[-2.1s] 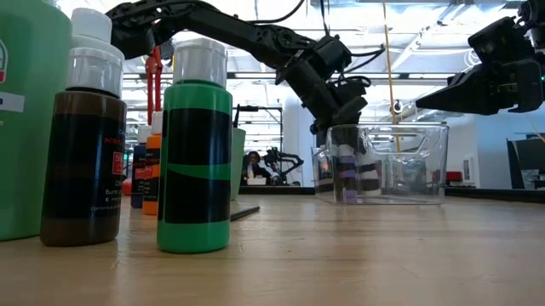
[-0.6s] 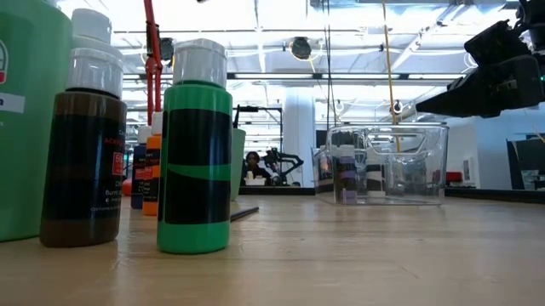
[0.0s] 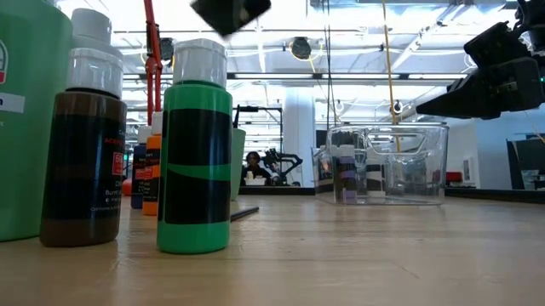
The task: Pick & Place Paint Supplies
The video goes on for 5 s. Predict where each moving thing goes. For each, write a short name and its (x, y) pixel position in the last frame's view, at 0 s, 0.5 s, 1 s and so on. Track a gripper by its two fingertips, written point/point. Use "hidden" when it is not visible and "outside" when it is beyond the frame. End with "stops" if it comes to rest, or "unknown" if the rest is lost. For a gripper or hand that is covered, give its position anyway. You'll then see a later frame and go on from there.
small green paint bottle: (195, 147) (195, 147) (195, 147) (211, 137) (359, 0) (368, 122) (343, 173) stops
robot's left gripper: (267, 41)/outside (283, 102)/(214, 57) (280, 101)/(234, 74) (271, 90)/(253, 79) outside (367, 83)/(370, 79) (356, 128)/(360, 126) (344, 135)/(348, 134) (338, 121)/(347, 118) (260, 52)/(259, 42) (229, 71)/(221, 58)

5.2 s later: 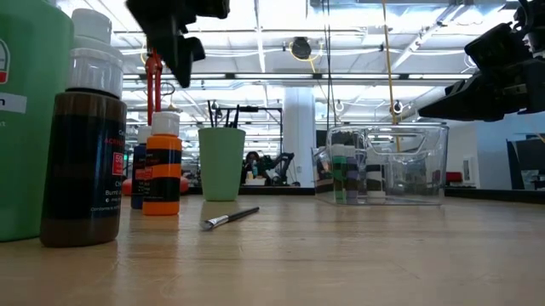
robot's left gripper: (216, 84)/(208, 71) (229, 89)/(207, 74) (228, 121)/(202, 110) (239, 118)/(215, 109) (194, 46)/(167, 19) (108, 41)/outside (74, 107)/(13, 74) (71, 123)/(11, 95) (56, 115)/(10, 93) (39, 58)/(14, 41) outside

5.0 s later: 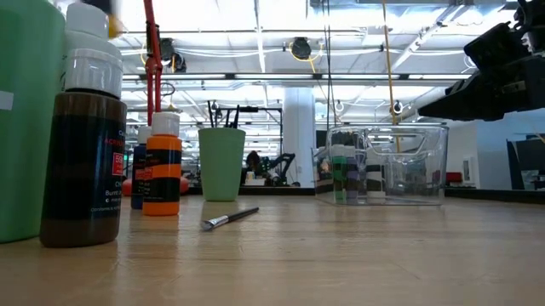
yellow paint bottle: (99, 0) (267, 29) (364, 112) (361, 164) (360, 173) stops
robot's left gripper: outside outside (373, 84)/(378, 81) (365, 118)/(370, 117) (363, 131)/(367, 130) (362, 124)/(375, 120) (294, 58)/(297, 46) (207, 27)/(202, 15) (186, 101)/(168, 93) (194, 120)/(176, 115) (191, 132)/(177, 128)

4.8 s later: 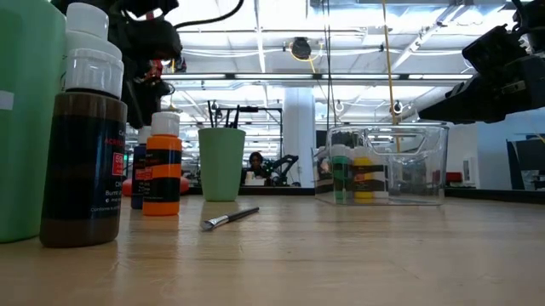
dark blue paint bottle: (143, 167) (143, 167) (144, 167) (179, 162) (262, 149) (346, 136) (375, 147) (369, 173) stops
robot's left gripper: (195, 126)/(181, 122) (197, 130)/(183, 126) (196, 133)/(182, 130) (188, 132)/(184, 130) (237, 44)/(238, 41) (358, 57)/(361, 56) (369, 123)/(373, 123) (367, 132)/(373, 133) (356, 110)/(366, 109) (235, 33)/(232, 27) (204, 74)/(204, 74)

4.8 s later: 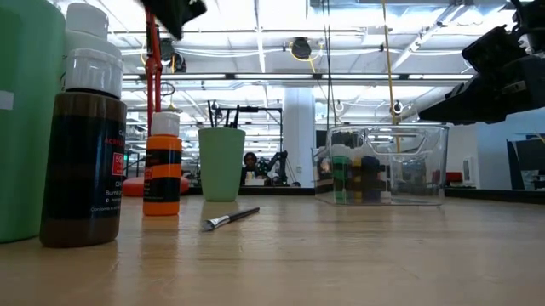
red paint bottle: hidden hidden hidden hidden hidden hidden (358, 48) (358, 90) (358, 160) (359, 173) (359, 173)
robot's left gripper: (208, 39)/(207, 39) (218, 93)/(214, 91) (216, 113)/(202, 103) (208, 136)/(187, 130) (212, 132)/(198, 128) (209, 121)/(202, 120) (297, 15)/(298, 9) (362, 100)/(365, 99) (360, 135)/(364, 135) (341, 109)/(351, 108) (249, 34)/(248, 20)

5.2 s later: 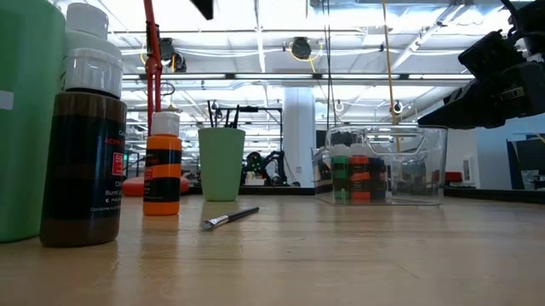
orange paint bottle: (163, 164) (163, 164) (163, 164) (163, 164) (163, 164) (168, 164) (218, 134) (322, 58) (352, 149) (347, 167) (353, 173)
large white paint bottle: (83, 116) (83, 116) (83, 116) (85, 116) (91, 114) stops
robot's left gripper: (233, 21)/(226, 3) (215, 75)/(194, 51) (216, 122)/(199, 107) (216, 132)/(203, 119) (216, 134)/(200, 120) (212, 139)/(203, 130) (234, 126)/(232, 123) (317, 15)/(319, 8) (354, 105)/(357, 103) (349, 137)/(353, 136) (347, 134)/(359, 130)

